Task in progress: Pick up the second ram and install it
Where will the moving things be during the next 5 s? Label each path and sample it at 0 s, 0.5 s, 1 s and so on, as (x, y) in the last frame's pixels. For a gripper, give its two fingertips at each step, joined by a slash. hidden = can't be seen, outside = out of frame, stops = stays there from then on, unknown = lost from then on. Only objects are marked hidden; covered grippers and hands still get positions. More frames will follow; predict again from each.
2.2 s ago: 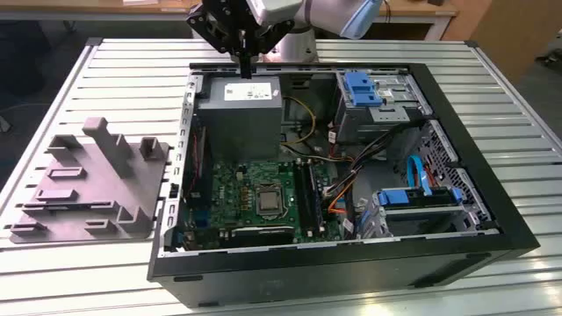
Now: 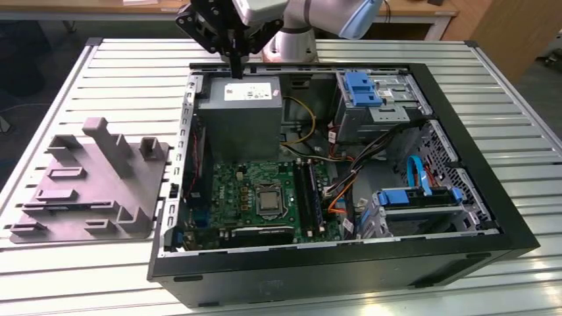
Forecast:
gripper: (239, 82)/(239, 82) (232, 83)/(232, 83) (225, 83)/(225, 83) (217, 83)/(217, 83) (210, 83)/(210, 83) (203, 84)/(203, 84) (194, 84)/(194, 84) (184, 84)/(184, 84) (174, 85)/(174, 85) (163, 85)/(163, 85) (153, 86)/(152, 86)

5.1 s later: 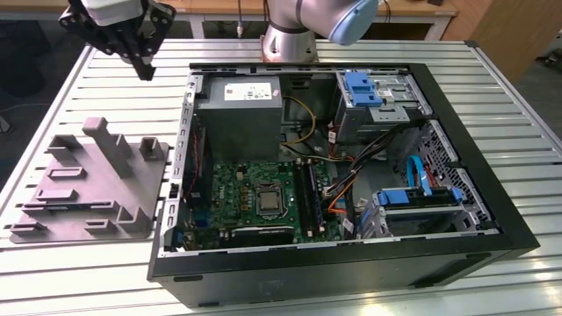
gripper: (150, 86)/(150, 86) (139, 86)/(139, 86) (128, 87)/(128, 87) (120, 89)/(119, 89) (114, 92)/(114, 92) (107, 95)/(107, 95) (99, 99)/(98, 99) (90, 102)/(90, 102) (82, 106)/(82, 106) (74, 110)/(73, 110) (65, 113)/(65, 113)

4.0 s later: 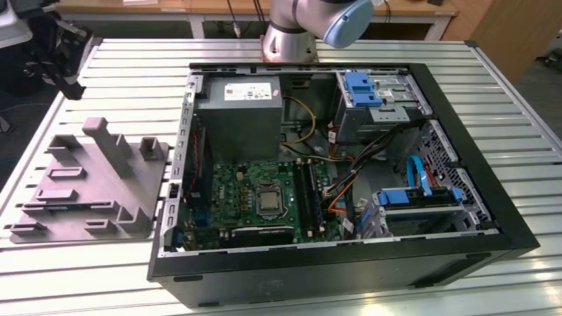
gripper: (82, 106)/(82, 106) (74, 110)/(73, 110) (65, 113)/(65, 113) (59, 117)/(59, 117) (55, 120)/(55, 120) (51, 123)/(51, 123) (48, 127)/(48, 127) (47, 132)/(47, 132) (47, 135)/(47, 135) stops

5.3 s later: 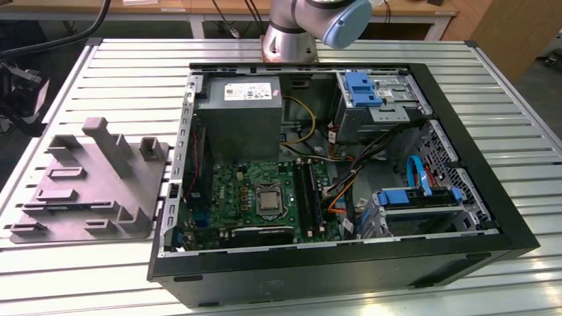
gripper: (45, 142)/(45, 142) (44, 147)/(44, 147) (44, 151)/(44, 151) (44, 153)/(44, 153) (45, 157)/(45, 157) (46, 161)/(46, 161) (48, 165)/(48, 165) (49, 169)/(49, 169) (51, 172)/(51, 172) (52, 175)/(52, 175) (52, 177)/(52, 177)

